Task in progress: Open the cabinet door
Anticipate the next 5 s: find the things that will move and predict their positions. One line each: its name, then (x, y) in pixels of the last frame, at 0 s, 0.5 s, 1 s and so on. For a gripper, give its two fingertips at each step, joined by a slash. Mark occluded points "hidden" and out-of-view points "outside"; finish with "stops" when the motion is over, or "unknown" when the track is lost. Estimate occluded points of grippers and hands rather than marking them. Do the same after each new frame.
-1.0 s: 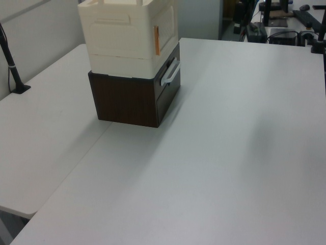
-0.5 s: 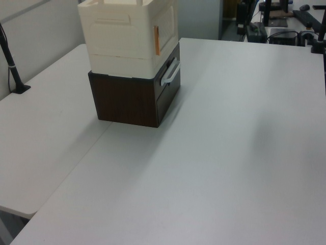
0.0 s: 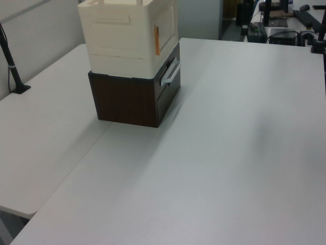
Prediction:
black robot gripper: (244, 35)/(249, 28) (233, 32)/(239, 25) (207, 29)/(213, 24) (181, 26)/(187, 23) (167, 23)/(174, 20) (162, 23)/(169, 21) (159, 25)/(165, 24) (155, 30)/(161, 28) (154, 33)/(158, 31) (155, 33)/(157, 32) (164, 33)/(165, 31)

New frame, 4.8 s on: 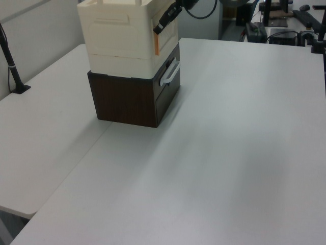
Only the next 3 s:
cream cabinet door with orange handle: (165, 29) (172, 28) (182, 27) (192, 23) (202, 18) (206, 15) (207, 14)
black robot gripper: (156, 33)/(157, 32) (172, 32)/(174, 31) (192, 32)/(194, 31) (213, 27)/(214, 25) (234, 19)/(235, 18) (239, 15)/(241, 13) (238, 15)/(243, 10)

